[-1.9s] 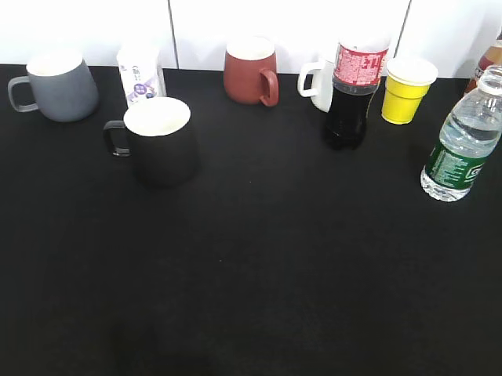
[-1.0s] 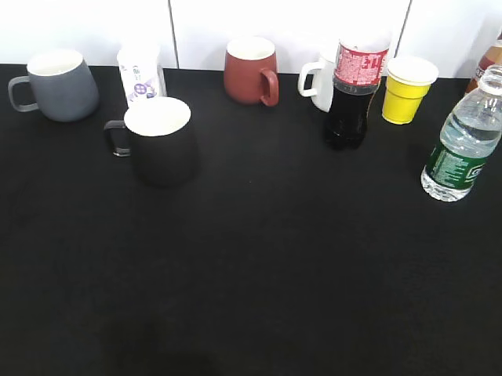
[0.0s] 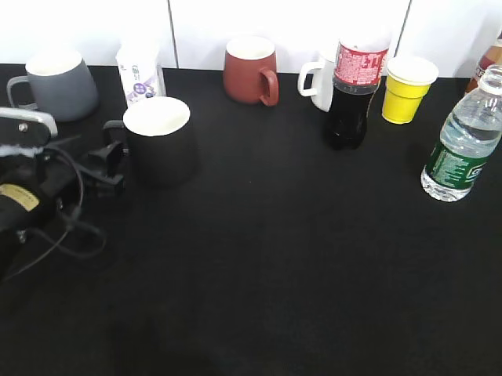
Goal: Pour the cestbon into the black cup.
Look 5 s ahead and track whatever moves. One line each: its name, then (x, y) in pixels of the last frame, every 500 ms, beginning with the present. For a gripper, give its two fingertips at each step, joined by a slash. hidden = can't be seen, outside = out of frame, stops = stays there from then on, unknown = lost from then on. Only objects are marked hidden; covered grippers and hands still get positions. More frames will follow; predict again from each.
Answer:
black mug with white interior: (157, 142) (157, 142) (164, 141) (174, 97) (174, 94) (174, 94) (173, 95) (174, 96) (174, 97) (283, 145) (366, 136)
green-label Cestbon water bottle: (465, 136) (465, 136) (465, 136) (465, 136) (465, 136) (465, 136) (465, 136) (464, 135) (464, 134) (460, 50) (464, 27)
robot's left gripper: (83, 144)/(116, 148) (92, 132)/(123, 135) (140, 120)/(143, 121) (159, 62)/(161, 63) (158, 61)/(160, 62) (158, 61)/(160, 62) (158, 61)/(160, 62) (158, 61)/(160, 62) (158, 64)/(161, 66) (267, 100)/(269, 102) (337, 86)/(339, 88)
robot's right gripper: outside outside outside outside outside outside (447, 180)/(497, 180) (429, 161)/(475, 162) (431, 141)/(466, 143) (416, 69)/(453, 41) (427, 48)/(456, 0)

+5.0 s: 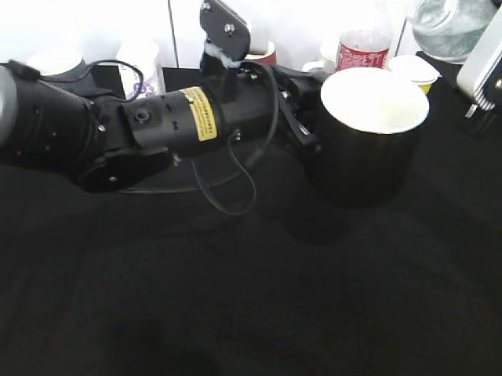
black mug with white interior: (366, 136) (366, 136) (365, 136) (365, 138) (363, 135) (320, 115) (175, 102) (171, 114) (167, 127) (163, 137) (163, 137)
green-label Cestbon water bottle: (464, 27) (464, 27) (465, 25) (468, 20) (469, 16) (475, 22) (468, 39) (453, 65) (438, 91) (424, 116) (420, 123)
robot's left gripper: (337, 86)/(339, 88) (336, 86)/(339, 88) (336, 86)/(339, 88) (336, 88)/(339, 90) (336, 89)/(339, 91) (287, 44)/(290, 45) (136, 66)/(138, 67) (133, 118)/(136, 118) (97, 147)/(114, 148) (83, 115)/(101, 121) (85, 116)/(103, 122)
robot's right gripper: (427, 48)/(456, 0) (434, 39)/outside (444, 33)/outside (456, 23)/outside (458, 18)/outside (439, 15)/(478, 3) (440, 20)/(478, 10) (440, 20)/(478, 11) (442, 22)/(481, 14) (392, 129)/(423, 125) (388, 149)/(431, 141)

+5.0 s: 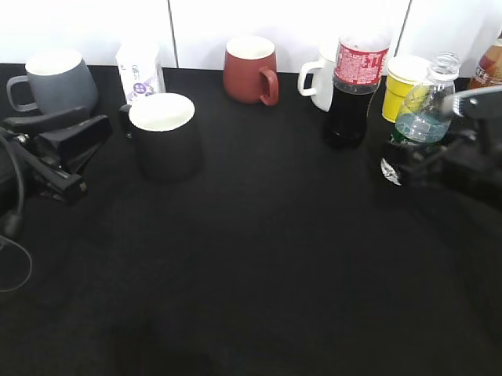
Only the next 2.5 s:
robot's left gripper: (86, 117)/(103, 123) (64, 152)/(82, 154) outside stops
robot's right gripper: (390, 151)/(434, 144) (464, 170)/outside outside outside stops

